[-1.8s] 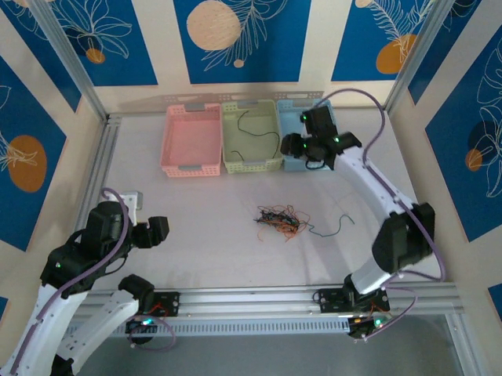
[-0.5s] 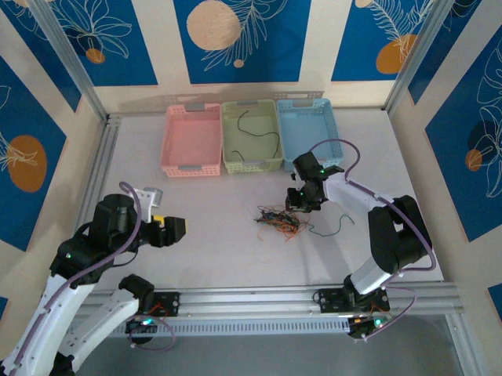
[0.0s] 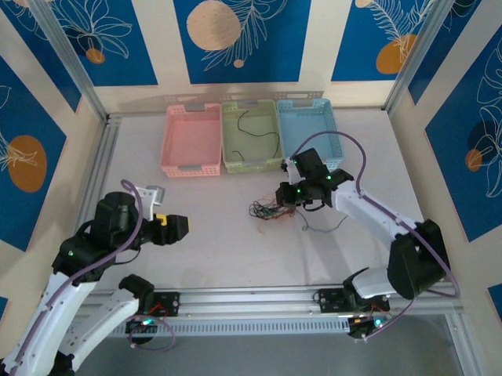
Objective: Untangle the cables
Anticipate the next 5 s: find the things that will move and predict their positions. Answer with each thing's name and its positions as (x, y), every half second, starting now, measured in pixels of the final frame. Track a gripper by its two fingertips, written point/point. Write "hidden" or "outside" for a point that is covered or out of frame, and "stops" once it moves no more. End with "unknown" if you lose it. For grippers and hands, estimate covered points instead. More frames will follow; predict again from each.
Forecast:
black cable bundle: (270, 210) (241, 211) (234, 194) (233, 193) (234, 195) (235, 197) (233, 197) (233, 195) (234, 189) stops
green cable: (309, 220) (283, 215) (273, 200) (270, 198) (270, 200) (269, 201) (269, 204) stops
orange cable: (276, 211) (247, 209) (241, 194) (239, 192) (240, 194) (240, 195) (238, 194) stops
robot's left gripper: (169, 217)/(189, 220) (185, 223)/(200, 222) (202, 228)/(217, 227) (209, 223)/(226, 224) (206, 221)/(223, 223) (203, 222)/(221, 224) (205, 221)/(223, 224) (220, 194)/(240, 199) (231, 183)/(251, 187) (238, 171)/(254, 174) (241, 173)/(250, 174)
robot's right gripper: (278, 199)/(278, 199) (250, 193)/(251, 193) (243, 181)/(244, 181) (240, 182)/(249, 184) (265, 184)/(274, 188) (261, 195)/(269, 198) (257, 199)/(261, 201) (257, 201)/(259, 202) stops

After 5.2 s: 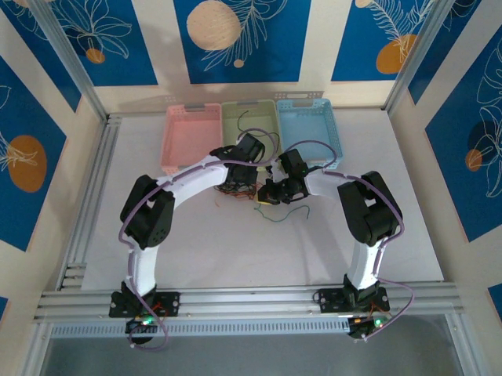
black cable bundle: (235, 186) (235, 186) (196, 189) (157, 193) (151, 204) (167, 219) (155, 227) (153, 227) (167, 217) (163, 220) (157, 226)
green cable: (271, 208) (271, 208) (273, 207) (276, 207) (257, 184) (225, 145) (203, 138) (194, 131) (187, 117) (180, 114) (174, 116)
orange cable: (239, 191) (239, 190) (202, 193) (164, 196) (159, 206) (175, 222) (163, 232) (159, 231) (171, 217) (169, 222) (165, 230)
robot's left gripper: (242, 173)/(248, 174) (240, 174)/(245, 175) (232, 178)/(233, 178) (162, 170)/(162, 170) (151, 194)/(151, 194) (153, 200)/(154, 200) stops
robot's right gripper: (257, 200)/(257, 200) (257, 200)/(257, 200) (258, 201)/(258, 201) (266, 197)/(266, 198) (268, 196)/(268, 196) (222, 135)/(222, 135) (198, 127)/(198, 128) (189, 121)/(190, 121) (187, 106)/(187, 106) (188, 114)/(189, 114) (172, 102)/(172, 102)

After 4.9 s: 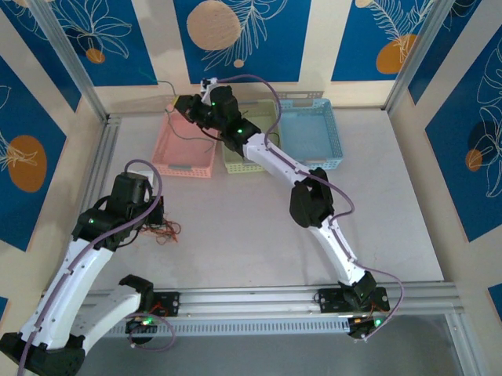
black cable bundle: (156, 226) (166, 228) (170, 227) (170, 227) (169, 225) (169, 220) (172, 221) (172, 224) (186, 227) (201, 230) (198, 233)
green cable: (174, 114) (173, 129) (182, 139) (187, 138) (192, 139) (198, 142) (194, 145) stops
orange cable: (164, 230) (173, 228) (179, 228) (178, 228) (176, 225) (174, 219) (178, 220) (178, 223) (195, 227) (213, 230) (209, 231)
robot's left gripper: (155, 203)/(156, 203) (156, 204)/(156, 204) (156, 204)/(156, 204) (156, 204)/(156, 204) (156, 204)/(157, 204) (156, 204)/(157, 204) (156, 204)/(157, 204) (161, 204)/(162, 204) (196, 208)/(197, 208) (216, 227)/(217, 227) (210, 230)/(210, 230)
robot's right gripper: (174, 102)/(174, 103) (172, 117)/(172, 117) (186, 133)/(186, 134) (194, 132)/(195, 132) (200, 137)/(201, 137) (202, 142)/(207, 145) (201, 138)/(209, 141) (210, 147)/(218, 146) (252, 218)/(259, 216) (248, 226)/(254, 225) (225, 225)/(231, 225)

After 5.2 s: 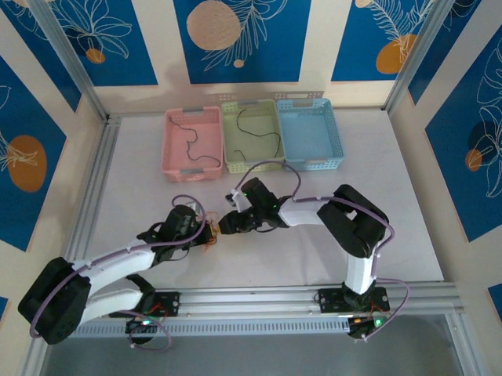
black cable bundle: (197, 233) (197, 233) (196, 234) (196, 234) (191, 230) (186, 225) (171, 220) (158, 219) (152, 233) (144, 237) (153, 234)
orange cable: (208, 231) (208, 231) (208, 231) (208, 232) (215, 225) (222, 218) (216, 213) (216, 212) (238, 224) (242, 229) (239, 234)
robot's left gripper: (210, 230)/(210, 230) (210, 230)/(210, 230) (209, 231)/(210, 231) (209, 231)/(209, 231) (204, 231)/(204, 231) (171, 219)/(172, 219) (119, 211)/(119, 211) (101, 219)/(102, 219) (111, 219)/(111, 219) (122, 218)/(122, 218) (133, 216)/(134, 216)
robot's right gripper: (219, 230)/(225, 229) (218, 230)/(225, 229) (216, 229)/(224, 226) (220, 233)/(221, 232) (241, 222)/(242, 222) (280, 213)/(280, 213) (288, 212)/(288, 212) (297, 204)/(297, 205) (345, 204)/(345, 204) (344, 207)/(344, 207) (340, 206)/(344, 212)

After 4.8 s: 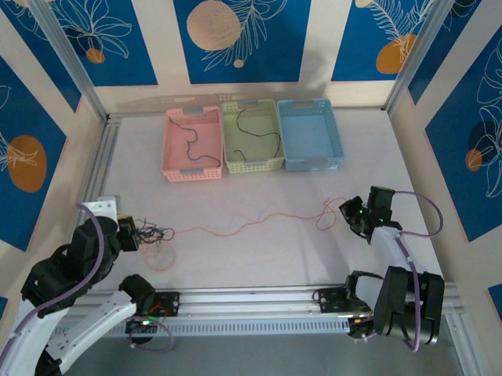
orange cable: (239, 230) (238, 240) (237, 242) (243, 241) (252, 241) (278, 231) (304, 224) (312, 233) (314, 236) (315, 237) (314, 228)
robot's right gripper: (343, 207)/(343, 208) (328, 188)/(337, 195) (228, 223)/(237, 218) (198, 246)/(204, 238) (204, 236)/(204, 235) (274, 195)/(275, 195) (290, 190)/(291, 190) (308, 223)/(308, 223) (297, 235)/(308, 237) (284, 230)/(300, 227) (290, 230)/(299, 228)

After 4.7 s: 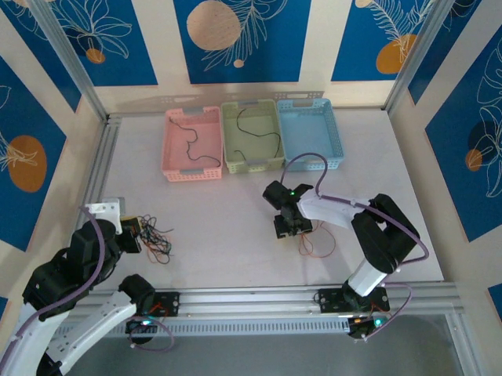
orange cable: (315, 238) (313, 221) (310, 203) (308, 191) (309, 204) (309, 217) (310, 228) (309, 229) (308, 229) (304, 211) (300, 188)
robot's right gripper: (285, 233)/(301, 229) (294, 226)/(295, 226) (306, 155)/(306, 155) (309, 181)/(309, 181) (315, 203)/(325, 207) (307, 208)/(323, 214) (298, 216)/(312, 219) (291, 219)/(305, 220) (295, 221)/(311, 222) (302, 222)/(302, 222) (303, 179)/(304, 179)

